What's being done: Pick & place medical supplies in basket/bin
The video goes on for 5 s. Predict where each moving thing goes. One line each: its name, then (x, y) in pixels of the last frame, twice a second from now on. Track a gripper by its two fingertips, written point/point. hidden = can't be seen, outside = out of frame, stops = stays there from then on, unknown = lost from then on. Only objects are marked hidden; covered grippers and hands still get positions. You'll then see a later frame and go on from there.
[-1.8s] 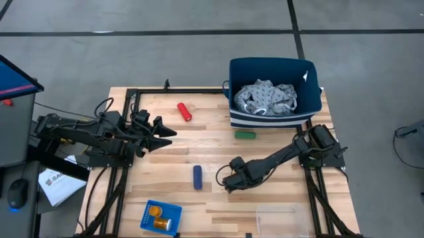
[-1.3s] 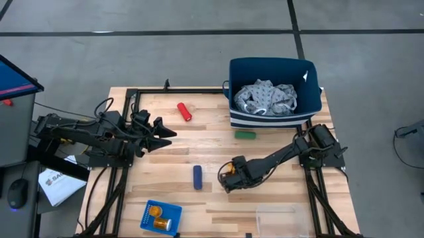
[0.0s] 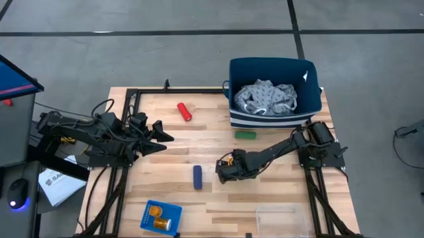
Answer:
amber pill bottle: (232, 164) hidden hidden hidden hidden (224, 182) (205, 196) (181, 199) (165, 212) (170, 213) (168, 215)
robot's right gripper: (225, 168)/(236, 170) (225, 165)/(237, 167) (228, 166)/(240, 167) (230, 169)/(239, 170) (232, 169)/(239, 170) (221, 194)/(228, 194) (202, 205)/(207, 204) (181, 207)/(185, 205) (167, 226)/(172, 222) (172, 223)/(178, 219) (170, 224)/(177, 219)

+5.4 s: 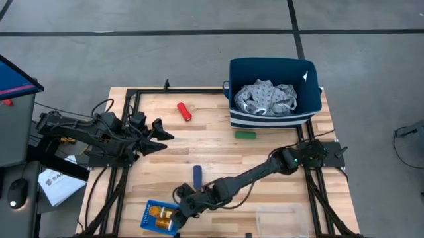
robot's left gripper: (174, 138)/(167, 146) (181, 141)/(178, 148) (209, 149)/(200, 156) (211, 151)/(202, 160) (214, 143)/(206, 151) (213, 144)/(205, 153) (207, 132)/(201, 142) (183, 100)/(189, 107) (184, 113)/(188, 122) (183, 103)/(189, 109) (177, 107)/(185, 107)
robot's right gripper: (172, 218)/(179, 211) (205, 202)/(213, 192) (203, 162)/(212, 154) (203, 149)/(214, 142) (203, 142)/(213, 135) (200, 142)/(211, 134) (208, 142)/(217, 135) (228, 153)/(234, 149) (232, 173)/(239, 168) (234, 184)/(244, 176) (237, 190)/(247, 182)

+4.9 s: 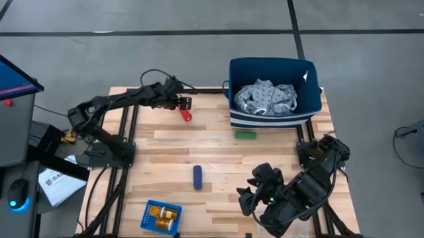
red bandage roll: (184, 112) (184, 112) (184, 112) (185, 113) (186, 114) (189, 126) (193, 145) (197, 160) stops
robot's left gripper: (178, 105)/(186, 105) (181, 112)/(189, 110) (181, 115)/(189, 113) (183, 114)/(190, 111) (184, 117)/(189, 115) (192, 118)/(195, 118) (191, 148)/(191, 152) (193, 161)/(192, 166) stops
robot's right gripper: (236, 188)/(246, 181) (247, 190)/(257, 184) (248, 191)/(258, 185) (248, 191)/(258, 185) (250, 193)/(259, 186) (248, 190)/(257, 182) (237, 166)/(246, 156) (214, 177)/(216, 162) (204, 174)/(204, 160) (202, 165)/(203, 154) (201, 168)/(202, 158)

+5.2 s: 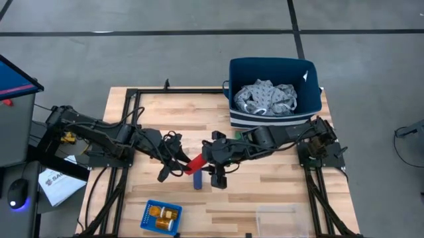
red bandage roll: (195, 164) (217, 174) (238, 185) (270, 211) (296, 224) (296, 227) (295, 228) (294, 230) (295, 232) (296, 229) (297, 229)
robot's left gripper: (193, 163)/(192, 168) (191, 162)/(190, 167) (181, 144)/(180, 149) (187, 139)/(187, 144) (196, 141)/(196, 146) stops
robot's right gripper: (200, 168)/(201, 159) (202, 163)/(202, 163) (236, 179)/(236, 179) (272, 211)/(272, 211) (302, 227)/(302, 227) (301, 228)/(301, 228) (299, 230)/(299, 229) (296, 235)/(298, 233) outside/(299, 236) (296, 237)/(301, 230) outside/(302, 233)

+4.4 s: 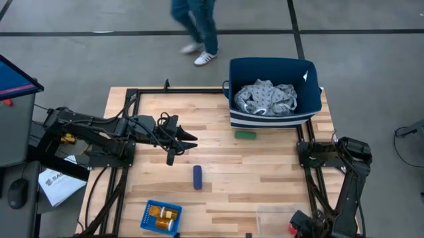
robot's left gripper: (198, 139)/(198, 144) (198, 139)/(198, 144) (198, 139)/(198, 144) (198, 139)/(198, 144) (198, 139)/(198, 144) (198, 138)/(198, 143) (198, 138)/(198, 143) (198, 138)/(198, 144) (190, 144)/(190, 149) (184, 158)/(183, 168) (193, 163)/(191, 172)
robot's right gripper: outside/(301, 231) outside/(303, 232) outside/(301, 232) outside/(308, 232) (278, 229)/(281, 222) (251, 214)/(254, 206) (251, 215)/(253, 207) (252, 214)/(253, 206) (251, 191)/(255, 183) (252, 191)/(256, 185) (251, 197)/(255, 190)

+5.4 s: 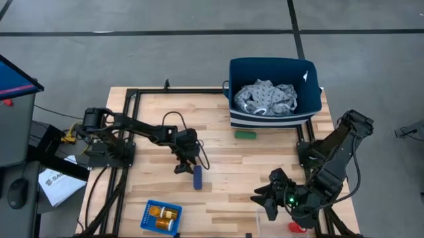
blue bandage roll: (197, 177) (197, 178) (199, 181) (216, 187) (237, 194) (256, 207) (267, 214) (274, 218) (282, 222) stops
robot's left gripper: (196, 166)/(193, 174) (196, 169)/(194, 175) (197, 172)/(196, 173) (207, 177)/(207, 177) (227, 191)/(227, 191) (248, 202)/(248, 202) (255, 210)/(255, 211) (257, 210)/(256, 213) (257, 191)/(256, 200) (231, 140)/(233, 146) (230, 135)/(232, 138)
robot's right gripper: (251, 197)/(254, 191) (251, 198)/(254, 192) (251, 197)/(254, 192) (252, 199)/(255, 193) (255, 201)/(258, 196) (257, 204)/(259, 198) (260, 207)/(262, 201) (261, 208)/(263, 202) (261, 208)/(263, 203) (263, 203)/(266, 198) (265, 198)/(268, 194)

